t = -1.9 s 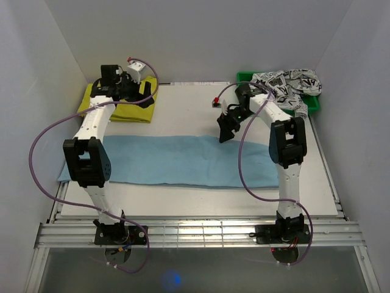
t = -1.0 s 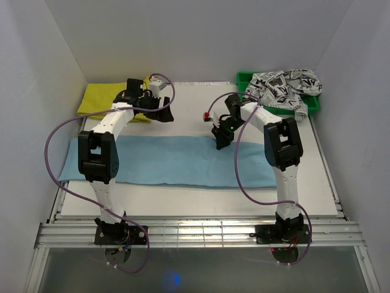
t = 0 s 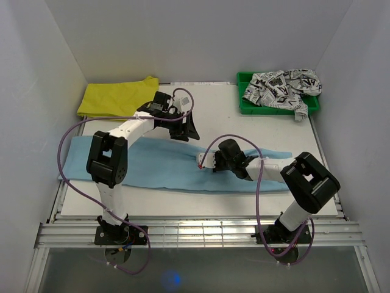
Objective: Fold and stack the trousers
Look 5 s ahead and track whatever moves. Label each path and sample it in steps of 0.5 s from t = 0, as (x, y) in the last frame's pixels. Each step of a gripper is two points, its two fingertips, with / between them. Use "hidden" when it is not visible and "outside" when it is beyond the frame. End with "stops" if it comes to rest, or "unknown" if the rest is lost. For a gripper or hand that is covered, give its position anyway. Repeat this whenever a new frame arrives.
light blue trousers: (175, 166) (176, 168) (177, 169) (179, 169) (180, 169) (179, 169) (181, 168) (183, 168) (184, 167) (185, 167) (187, 168)
robot's left gripper: (188, 140)/(199, 138) (198, 153)/(208, 150) (206, 159)/(215, 154) (213, 162)/(222, 155) (213, 162)/(221, 153) (213, 162)/(222, 153) (220, 160)/(228, 151) (208, 153)/(216, 145) (219, 152)/(228, 145) (224, 154)/(232, 146) (230, 140)/(235, 133)
robot's right gripper: (219, 157)/(219, 157) (223, 159)/(223, 159) (224, 162)/(224, 161) (224, 165)/(224, 155) (228, 167)/(228, 163) (228, 171)/(228, 166) (230, 170)/(230, 168) (240, 173)/(240, 172) (240, 170)/(240, 170) (240, 169)/(240, 169) (244, 174)/(244, 173)

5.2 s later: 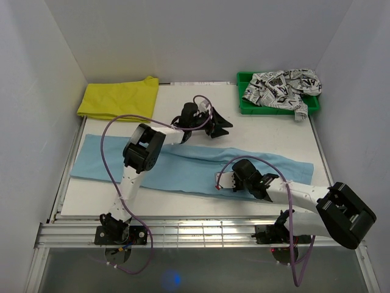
light blue trousers: (188, 168) (189, 169) (190, 170) (193, 172) (193, 174) (194, 176) (193, 175) stops
robot's left gripper: (228, 133)/(232, 126) (223, 151)/(230, 145) (230, 155)/(237, 148) (204, 142)/(214, 141) (193, 152)/(197, 156) (191, 154)/(191, 154) (190, 152)/(190, 152) stops
robot's right gripper: (245, 175)/(245, 175) (246, 176)/(246, 176) (246, 176)/(246, 176) (248, 180)/(248, 179) (245, 183)/(245, 177) (237, 139)/(239, 134) (234, 159)/(240, 152) (239, 167)/(245, 159) (234, 156)/(237, 153) (232, 162)/(234, 160) (234, 148)/(234, 148)

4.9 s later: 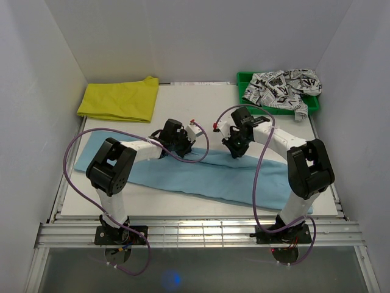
light blue trousers: (193, 173) (194, 168) (195, 160) (195, 154) (196, 155) (196, 155) (196, 154) (199, 152) (202, 153) (206, 157) (207, 158)
robot's left gripper: (189, 151)/(189, 151) (189, 150)/(189, 150) (187, 138)/(188, 138) (167, 131)/(181, 136) (148, 154)/(161, 155) (149, 144)/(158, 142) (160, 134)/(165, 127) (140, 129)/(145, 121) (117, 127)/(125, 120) (93, 129)/(102, 122) (88, 131)/(100, 126)
robot's right gripper: (234, 156)/(234, 156) (235, 141)/(235, 140) (247, 137)/(258, 123) (262, 162)/(274, 155) (271, 170)/(283, 164) (255, 128)/(262, 123) (208, 141)/(209, 141) (222, 138)/(224, 138) (233, 147)/(234, 146) (242, 160)/(243, 160) (238, 157)/(240, 156)

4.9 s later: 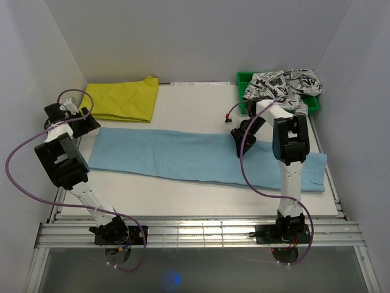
light blue trousers: (207, 158) (207, 158) (207, 158) (195, 158) (191, 155) (193, 153) (177, 152) (176, 153) (181, 153) (183, 154) (184, 154)
robot's left gripper: (88, 131)/(100, 126) (90, 143)/(101, 141) (100, 144)/(103, 143) (91, 144)/(91, 144) (89, 116)/(89, 116) (120, 108)/(120, 108) (93, 109)/(93, 109) (140, 118)/(140, 118) (166, 129)/(166, 129) (176, 133)/(176, 133) (174, 144)/(187, 137)
robot's right gripper: (238, 157)/(240, 156) (243, 142)/(246, 140) (261, 143)/(265, 141) (260, 144)/(266, 140) (268, 146)/(276, 141) (266, 160)/(271, 157) (242, 160)/(246, 155) (255, 152)/(261, 148) (255, 161)/(260, 157) stops

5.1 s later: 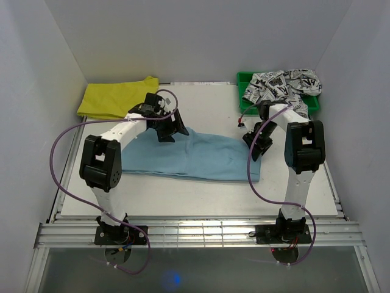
light blue trousers: (185, 154) (185, 154) (185, 154) (185, 154) (185, 154) (185, 154) (184, 154) (183, 152) (184, 148) (186, 143) (191, 142)
robot's left gripper: (175, 141)/(188, 134) (145, 136)/(150, 131) (125, 156)/(131, 149) (108, 147)/(116, 142) (112, 148)/(117, 144) (118, 146)/(118, 146) (116, 147)/(116, 147) (113, 143)/(113, 143) (118, 114)/(118, 114) (161, 105)/(161, 105) (187, 109)/(187, 109)
robot's right gripper: (254, 160)/(259, 156) (244, 146)/(248, 142) (243, 158)/(247, 155) (247, 154)/(251, 151) (259, 154)/(265, 151) (261, 157)/(267, 155) (250, 135)/(252, 134) (237, 151)/(239, 151) (246, 147)/(249, 146) (238, 145)/(240, 146) (234, 160)/(235, 161)

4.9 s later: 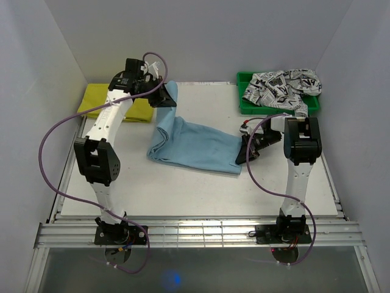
light blue trousers: (190, 142) (194, 142) (198, 142) (200, 141) (202, 141) (204, 140) (206, 140) (206, 142) (206, 143) (207, 145) (209, 146)
robot's left gripper: (176, 105)/(176, 105) (207, 113)/(207, 113) (221, 131)/(221, 131) (228, 135)/(228, 135) (234, 131)/(234, 131) (240, 131)/(240, 131) (241, 135)/(241, 134) (230, 135)/(242, 127) (183, 106)/(187, 103) (183, 163)/(183, 163) (181, 141)/(182, 140)
robot's right gripper: (235, 162)/(237, 163) (232, 158)/(233, 159) (232, 157)/(233, 158) (231, 156)/(232, 157) (231, 156)/(232, 157) (231, 156)/(232, 157) (233, 154)/(235, 156) (255, 150)/(260, 152) (228, 133)/(232, 133) (226, 159)/(229, 162) (236, 144)/(241, 141)

